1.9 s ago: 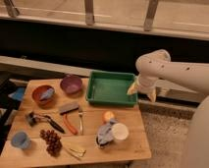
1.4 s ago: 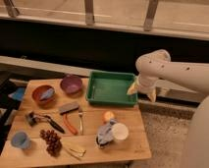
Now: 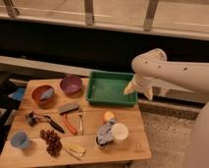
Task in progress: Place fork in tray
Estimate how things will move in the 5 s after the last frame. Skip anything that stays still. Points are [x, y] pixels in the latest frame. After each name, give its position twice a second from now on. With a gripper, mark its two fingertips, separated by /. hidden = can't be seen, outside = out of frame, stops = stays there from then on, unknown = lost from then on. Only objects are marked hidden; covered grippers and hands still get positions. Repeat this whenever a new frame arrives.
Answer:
robot's right gripper: [129, 92]/[153, 97] [104, 93]/[127, 93] [80, 100]/[103, 95] [81, 100]/[104, 95] [72, 102]/[94, 96] [71, 105]/[92, 99] [71, 106]/[92, 101] [71, 109]/[92, 104] [73, 113]/[93, 108] [74, 117]/[95, 113] [75, 119]/[95, 116]

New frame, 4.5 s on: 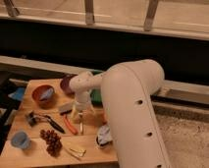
metal fork: [81, 121] [81, 121] [81, 121] [84, 121] [84, 121] [85, 117] [88, 106] [98, 89] [108, 79] [109, 80] [106, 85]
robot's right gripper: [74, 117]/[95, 113] [75, 119]/[95, 116] [79, 119]/[91, 117] [84, 117]/[86, 117] [84, 118]/[85, 117] [83, 116]/[85, 116] [86, 102]/[87, 102] [98, 84]/[99, 84] [111, 71]/[112, 71] [108, 73]/[118, 75] [99, 79]/[114, 81]

